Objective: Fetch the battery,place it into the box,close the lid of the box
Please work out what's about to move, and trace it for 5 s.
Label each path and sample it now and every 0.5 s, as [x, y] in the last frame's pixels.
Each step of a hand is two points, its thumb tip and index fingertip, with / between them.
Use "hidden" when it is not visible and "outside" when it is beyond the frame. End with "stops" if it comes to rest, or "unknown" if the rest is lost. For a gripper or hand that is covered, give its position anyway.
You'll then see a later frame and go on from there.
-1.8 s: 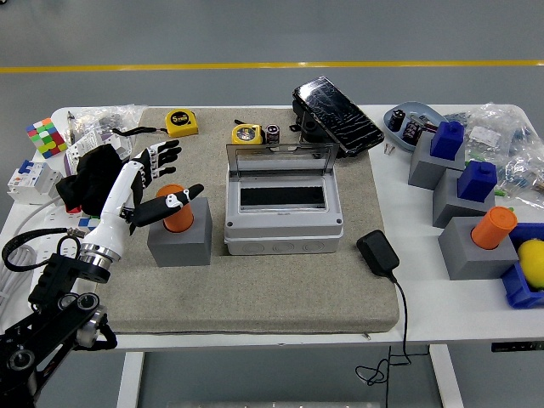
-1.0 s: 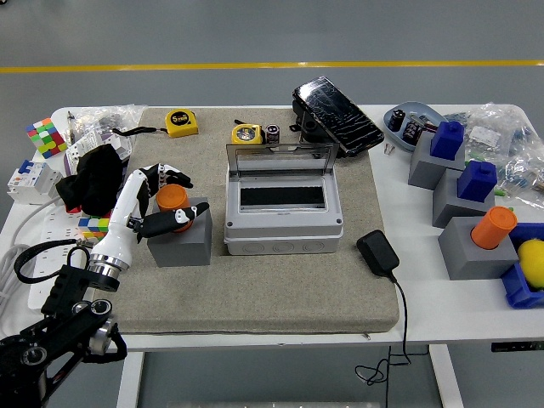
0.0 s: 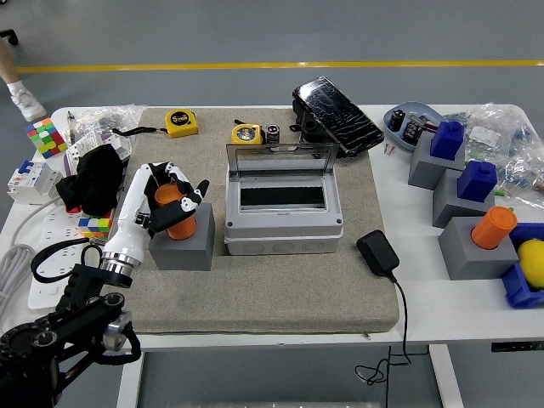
orange cylindrical battery: [176, 211] [197, 170] [268, 181] [296, 195] [297, 202] [286, 200] hidden [271, 194] [271, 194] [269, 197] [268, 200]
transparent hinged box lid: [282, 159] [282, 159] [282, 159] [282, 159] [282, 159] [280, 157] [279, 156] [279, 156] [279, 156] [277, 163] [277, 171]
left robot hand: [207, 182]/[189, 189] [242, 161]/[220, 163] [315, 197]/[306, 166] [338, 216]/[337, 183] [330, 227]/[337, 195] [317, 231]/[333, 203] [317, 229]/[342, 195] [302, 187]/[313, 143] [285, 175]/[278, 118] [282, 203]/[274, 144] [281, 224]/[274, 167]

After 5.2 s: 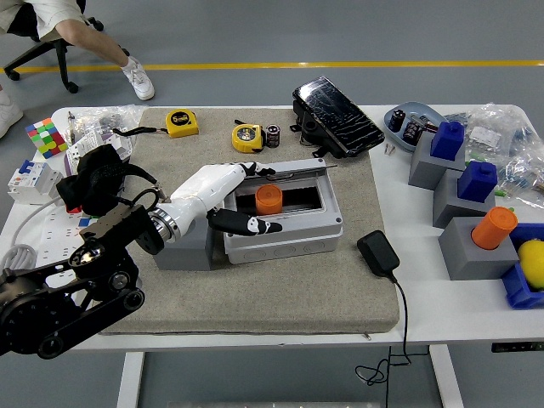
transparent hinged box lid: [278, 175] [280, 193] [281, 197] stops
left robot hand: [281, 228]/[275, 173] [284, 239]/[277, 189] [278, 200]/[264, 145] [188, 112]/[167, 73] [102, 85]/[84, 66] [84, 88]/[69, 72] [80, 90]/[63, 75] stops

